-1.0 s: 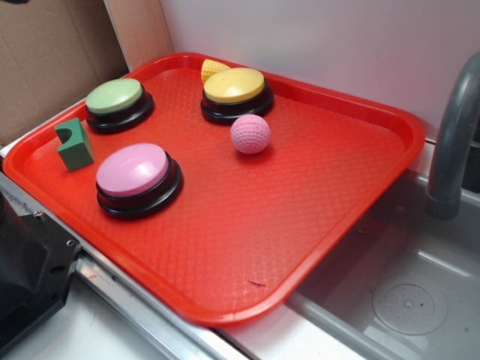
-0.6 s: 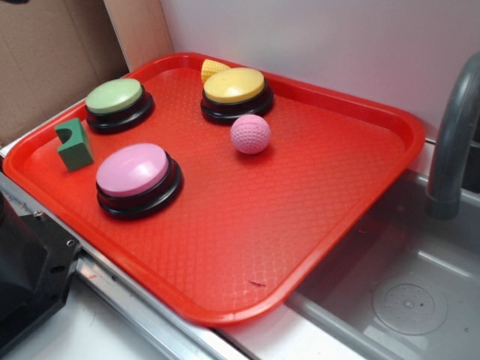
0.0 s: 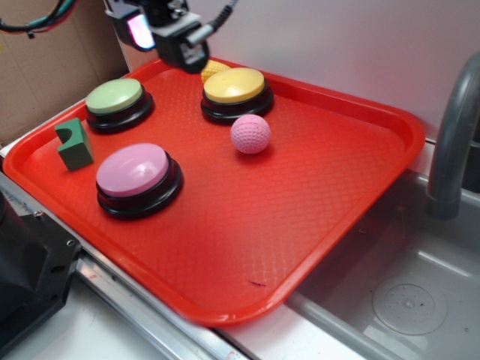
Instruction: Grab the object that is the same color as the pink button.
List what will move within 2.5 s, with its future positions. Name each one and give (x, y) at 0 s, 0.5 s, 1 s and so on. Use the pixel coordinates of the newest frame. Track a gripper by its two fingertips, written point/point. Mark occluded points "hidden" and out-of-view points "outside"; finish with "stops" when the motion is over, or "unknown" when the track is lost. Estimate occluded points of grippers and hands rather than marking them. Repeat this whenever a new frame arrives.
pink golf ball: (251, 134) (251, 134) (251, 134) (260, 134) (247, 103) (226, 65)
robot's right gripper: (157, 59)/(195, 75) (180, 95)/(234, 98) (181, 96)/(236, 98) (226, 137)/(281, 136) (265, 152)/(306, 158) (236, 98)/(269, 105)

